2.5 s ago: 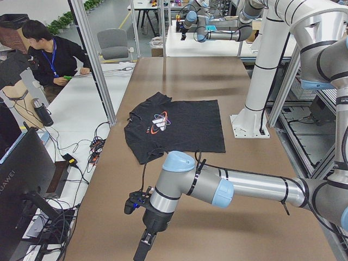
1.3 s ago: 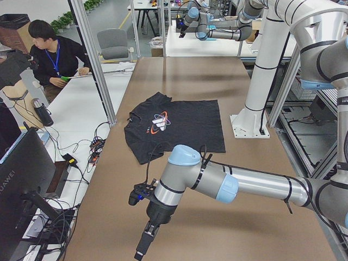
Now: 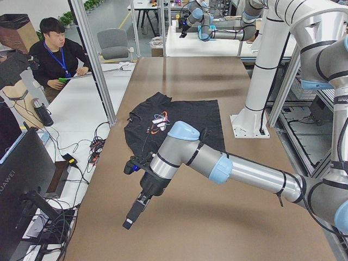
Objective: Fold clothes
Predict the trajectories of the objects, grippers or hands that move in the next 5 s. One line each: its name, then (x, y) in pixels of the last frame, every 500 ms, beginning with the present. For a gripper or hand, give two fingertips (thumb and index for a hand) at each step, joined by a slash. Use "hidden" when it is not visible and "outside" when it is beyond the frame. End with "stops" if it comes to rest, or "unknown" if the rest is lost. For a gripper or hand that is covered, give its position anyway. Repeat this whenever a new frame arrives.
left gripper: (126, 228)/(128, 226) (123, 204)/(123, 199) (122, 185)/(120, 179) (125, 177)/(122, 174) (132, 170)/(129, 167) (136, 165)/(133, 163) (136, 163)/(134, 161) (136, 163)/(134, 162) (136, 162)/(134, 161) (137, 149)/(136, 148) (139, 136)/(138, 135)
right gripper: (180, 38)/(183, 38) (175, 44)/(178, 43) (171, 52)/(173, 51) (167, 65)/(170, 63) (168, 75)/(171, 73) (169, 80)/(171, 78) stops
hand on the left: (63, 83)/(63, 87) (60, 89)/(58, 95) (57, 94)/(55, 100) stops
hand on the right: (78, 71)/(77, 75) (78, 71)/(77, 75) (78, 70)/(76, 74) (74, 64)/(70, 66) (67, 52)/(62, 49) (64, 46)/(59, 41) (67, 47)/(63, 44) (67, 44)/(60, 41) (66, 42)/(58, 37) (65, 41)/(58, 37) (64, 40)/(58, 36)

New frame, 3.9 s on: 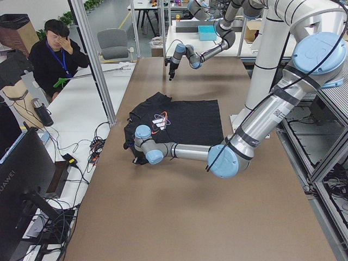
left gripper: (136, 164)/(134, 163) (137, 151)/(136, 150) (139, 138)/(137, 137) (140, 125)/(139, 124) (143, 122)/(142, 121) (146, 120)/(145, 119) (148, 119)/(147, 118) stops
right gripper: (169, 80)/(171, 79) (169, 80)/(171, 79) (169, 80)/(171, 79) (169, 80)/(171, 79) (169, 81)/(171, 79) (168, 82)/(171, 80) (168, 83)/(170, 81) (166, 84)/(168, 83) (163, 88)/(165, 86) (160, 91)/(162, 89) (159, 92)/(161, 91)
hand on the right: (66, 42)/(58, 38) (65, 41)/(58, 37) (64, 40)/(58, 36) (63, 40)/(58, 36) (63, 42)/(59, 37) (64, 44)/(61, 39) (64, 46)/(61, 41) (62, 50)/(59, 46) (60, 52)/(56, 49) (60, 54)/(56, 50) (61, 55)/(58, 52)

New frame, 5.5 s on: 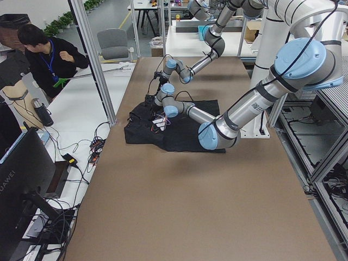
left gripper: (151, 121)/(148, 119) (151, 120)/(149, 118) (151, 121)/(149, 118) (150, 122)/(147, 120) (149, 123)/(146, 121) (148, 123)/(145, 121) (160, 127)/(157, 125) (172, 131)/(169, 129) (189, 137)/(186, 135) (213, 147)/(210, 144) (220, 150)/(217, 147)
right gripper: (158, 94)/(160, 93) (158, 93)/(159, 92) (157, 94)/(158, 93) (154, 98)/(155, 97) (151, 101)/(152, 101) (149, 104)/(151, 103) (162, 101)/(164, 100) (175, 98)/(177, 97) (187, 96)/(190, 95) (199, 95)/(204, 94) (202, 94)/(207, 93)
hand on the right: (61, 56)/(60, 53) (60, 57)/(58, 53) (59, 57)/(57, 54) (57, 56)/(55, 53) (56, 56)/(53, 52) (54, 59)/(51, 55) (46, 57)/(42, 53) (38, 55)/(32, 52) (34, 56)/(28, 54) (40, 64)/(37, 63) (50, 69)/(48, 70)

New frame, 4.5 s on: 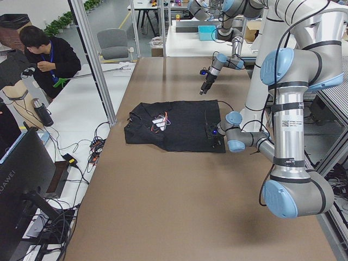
left gripper: (215, 147)/(213, 145) (221, 150)/(218, 148) (226, 153)/(223, 150) (229, 154)/(226, 152) (228, 154)/(226, 151) (228, 153)/(226, 151) (227, 153)/(226, 151) (227, 152)/(226, 151) (227, 152)/(226, 151) (227, 149)/(226, 148) (225, 141)/(224, 140)
right gripper: (200, 95)/(205, 94) (203, 94)/(207, 93) (205, 94)/(210, 93) (207, 94)/(211, 92) (207, 94)/(211, 92) (208, 94)/(212, 93) (210, 96)/(214, 96) (213, 98)/(216, 98) (215, 99)/(217, 99) (215, 99)/(216, 98) (216, 94)/(217, 93)
hand on the right: (40, 64)/(38, 64) (51, 69)/(49, 70) (63, 74)/(61, 77) (69, 77)/(68, 81) (68, 77)/(67, 81) (67, 77)/(66, 81) (66, 77)/(65, 81) (65, 77)/(64, 81) stops

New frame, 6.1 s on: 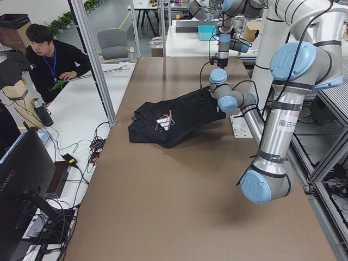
black printed T-shirt: (176, 117) (190, 120) (193, 121) (189, 121) (186, 121) (184, 122) (182, 123) stops
green-handled grabber tool: (90, 75) (90, 75) (90, 75) (90, 75) (90, 75) (89, 71) (85, 68) (81, 66) (83, 67) (85, 69) (85, 71)
left gripper: (219, 112)/(217, 111) (227, 114)/(225, 112) (216, 112)/(215, 111) (192, 109)/(191, 108) (175, 108)/(173, 107) (161, 118)/(159, 117) (157, 125)/(155, 123) (156, 132)/(154, 128) (169, 141)/(167, 138) (185, 152)/(183, 150) (191, 155)/(188, 153)
right gripper: (220, 77)/(222, 77) (229, 73)/(231, 73) (224, 71)/(225, 71) (208, 70)/(209, 70) (195, 75)/(197, 75) (190, 80)/(191, 80) (186, 83)/(188, 82) (184, 85)/(186, 84) stops
hand on the right: (61, 77)/(62, 81) (61, 78)/(63, 82) (61, 78)/(63, 82) (60, 78)/(62, 82) (56, 80)/(58, 85) (55, 85)/(58, 90) (55, 88)/(57, 93) (54, 90)/(56, 95) (53, 89)/(56, 94) (52, 87)/(56, 92) (51, 86)/(54, 90)

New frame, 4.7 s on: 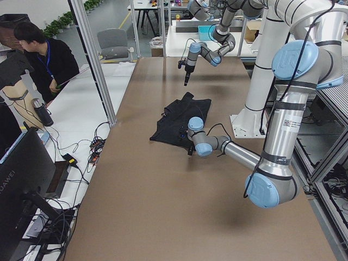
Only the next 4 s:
black printed T-shirt: (181, 123) (181, 123) (180, 122) (178, 123) (174, 125) (170, 126) (166, 126) stops
left gripper: (191, 156)/(188, 153) (190, 154)/(188, 152) (190, 153)/(188, 151) (180, 153)/(178, 151) (159, 151)/(157, 150) (147, 145)/(145, 143) (134, 139)/(132, 137) (130, 136)/(128, 133) (133, 136)/(130, 133)
right gripper: (184, 86)/(186, 84) (184, 86)/(186, 84) (184, 86)/(186, 84) (184, 86)/(186, 84) (184, 87)/(186, 85) (184, 88)/(186, 86) (184, 90)/(186, 88) (184, 94)/(187, 92) (183, 101)/(189, 99)
hand on the left: outside outside outside (39, 67)/(35, 69) (26, 49)/(22, 45) (27, 49)/(22, 45) (27, 50)/(23, 46) (32, 58)/(28, 56) (40, 72)/(38, 75)

